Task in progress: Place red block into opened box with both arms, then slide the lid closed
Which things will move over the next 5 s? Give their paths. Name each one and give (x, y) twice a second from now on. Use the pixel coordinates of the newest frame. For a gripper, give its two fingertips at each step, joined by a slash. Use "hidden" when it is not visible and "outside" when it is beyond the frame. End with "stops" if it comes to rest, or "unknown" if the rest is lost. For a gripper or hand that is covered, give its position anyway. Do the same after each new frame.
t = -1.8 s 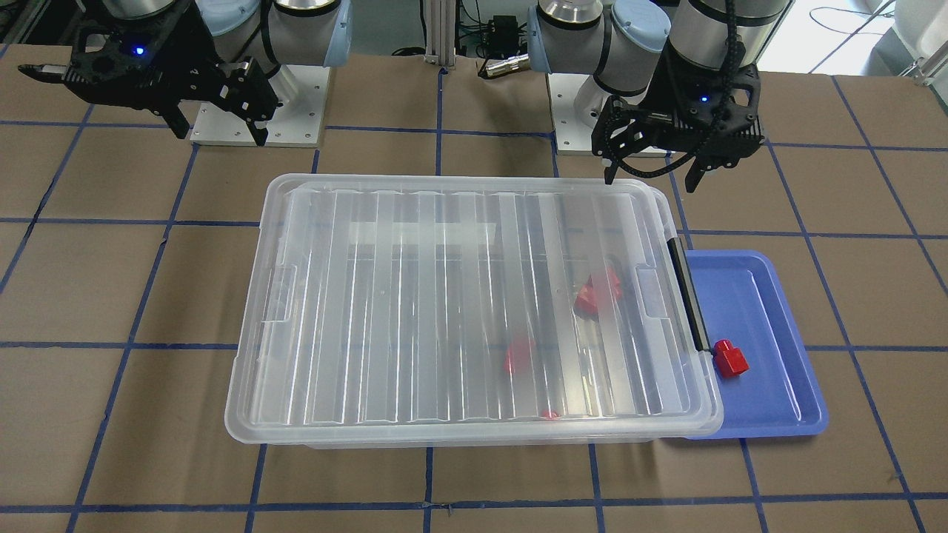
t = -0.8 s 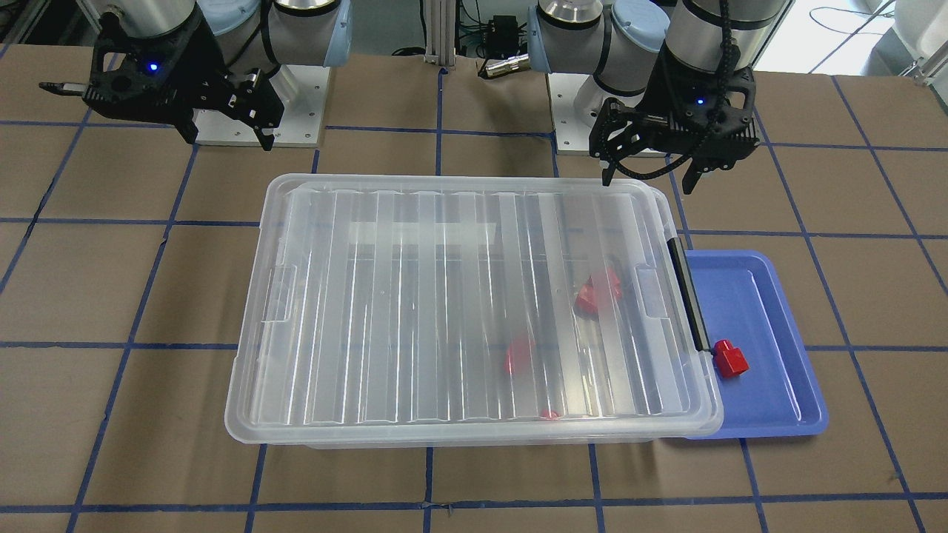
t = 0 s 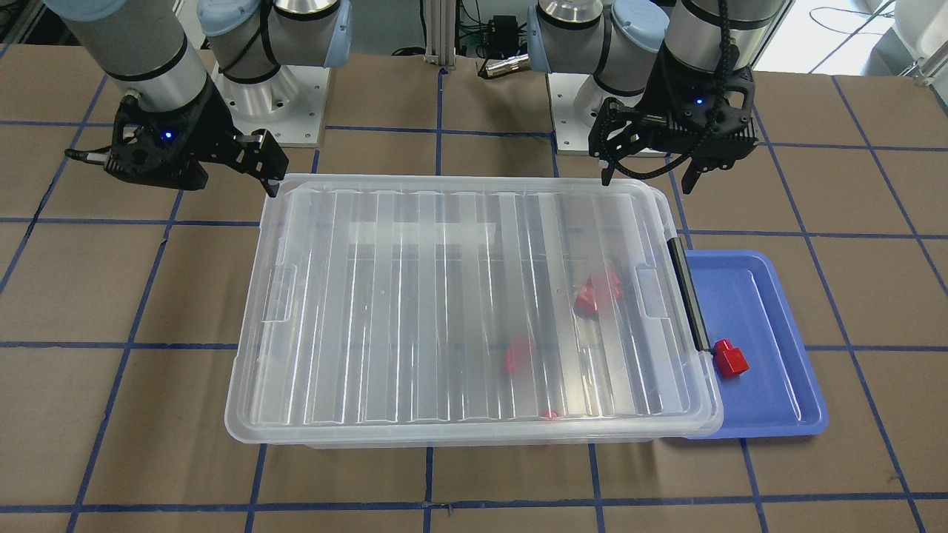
clear plastic lid: (470, 305) (470, 305) (468, 305) (466, 305) (440, 305) (404, 306) (368, 306) (344, 306) (327, 306) (316, 306) (308, 306)
robot's left gripper: (680, 191)/(607, 184) (681, 192)/(608, 185) (681, 192)/(608, 185) (681, 191)/(608, 184) (680, 191)/(607, 184) (684, 187)/(612, 180) (766, 207)/(698, 211) (817, 265)/(758, 273) (801, 319)/(746, 325) (791, 338)/(740, 345) (761, 360)/(715, 366)
robot's right gripper: (272, 210)/(208, 202) (275, 255)/(212, 248) (271, 275)/(209, 267) (263, 285)/(202, 275) (249, 292)/(187, 281) (203, 295)/(139, 284) (169, 297)/(103, 286) (143, 295)/(76, 287) (121, 295)/(48, 289) (104, 293)/(29, 288) (100, 292)/(24, 289)

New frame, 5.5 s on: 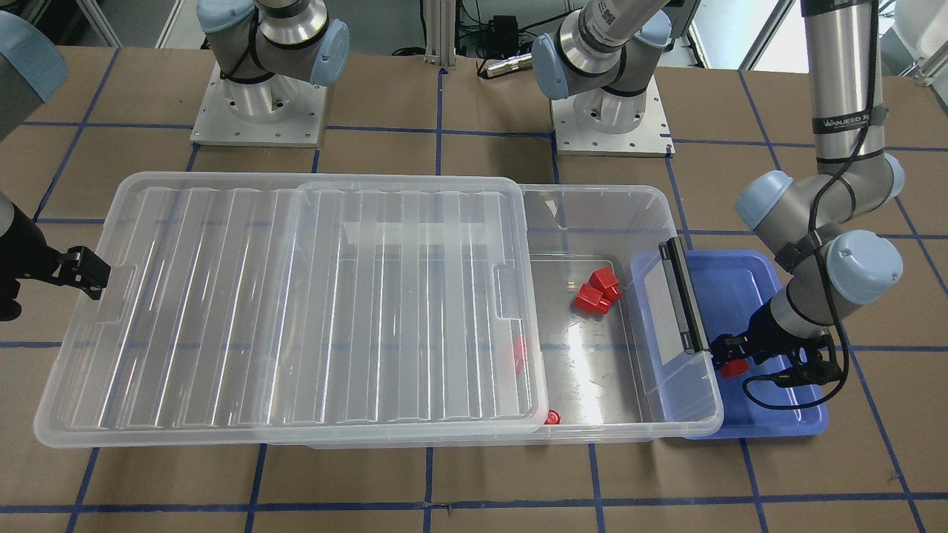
red block: (730, 361) (753, 355) (748, 342) (690, 316) (657, 322) (626, 330) (595, 337) (585, 341) (576, 345) stops
robot's left gripper: (751, 359)/(714, 364) (743, 354)/(725, 356) (777, 335)/(757, 336) (693, 308)/(669, 310) (635, 331)/(613, 333) (617, 335)/(596, 338) (602, 336)/(583, 338) (590, 338)/(570, 339) (598, 341)/(565, 343) (607, 340)/(571, 342) (657, 295)/(594, 300)
robot's right gripper: (94, 292)/(17, 290) (77, 282)/outside (58, 224)/outside (66, 191)/outside (73, 196)/outside stops

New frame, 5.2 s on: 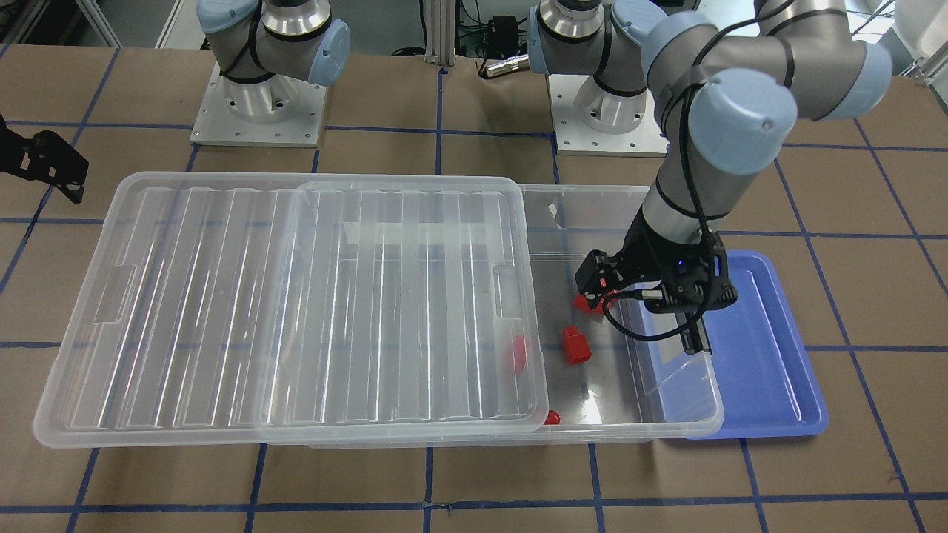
clear plastic lid: (299, 305) (299, 305) (299, 305) (299, 305) (335, 305) (373, 305) (410, 305) (431, 305) (450, 305) (461, 305) (461, 305)
robot's left gripper: (675, 249)/(608, 254) (691, 195)/(619, 197) (693, 192)/(619, 189) (696, 173)/(623, 171) stops
robot's right gripper: (73, 201)/outside (49, 252)/outside (40, 296)/outside (62, 299)/outside (83, 297)/(11, 296) (121, 302)/(50, 301) (178, 307)/(109, 301) (220, 309)/(153, 300) (232, 308)/(166, 298) (233, 307)/(168, 298) (223, 268)/(153, 258)

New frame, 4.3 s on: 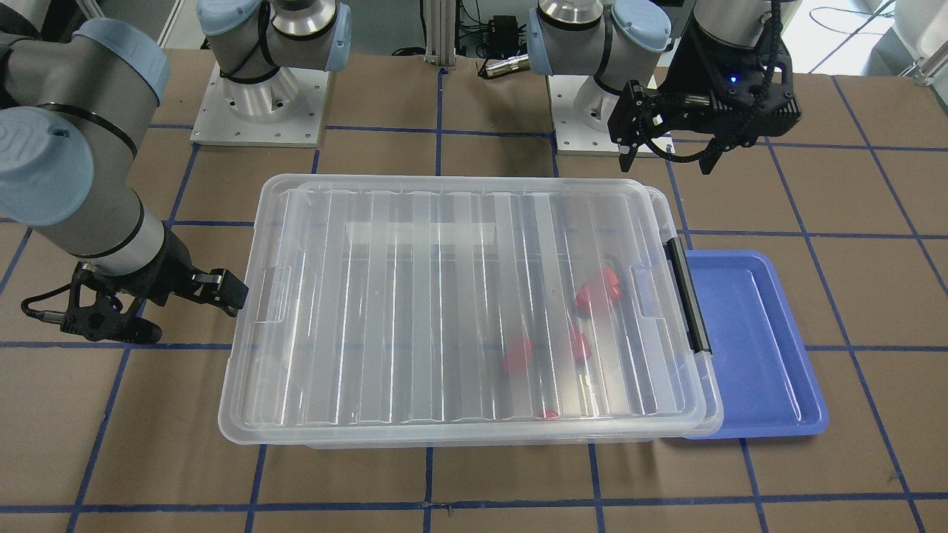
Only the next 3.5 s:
robot's right gripper: (233, 307)/(168, 297) (226, 301)/(158, 291) (228, 214)/(155, 204) (252, 177)/(178, 170) (251, 175)/(177, 168) (251, 171)/(176, 164) (247, 166)/(171, 158) (247, 159)/(171, 152)

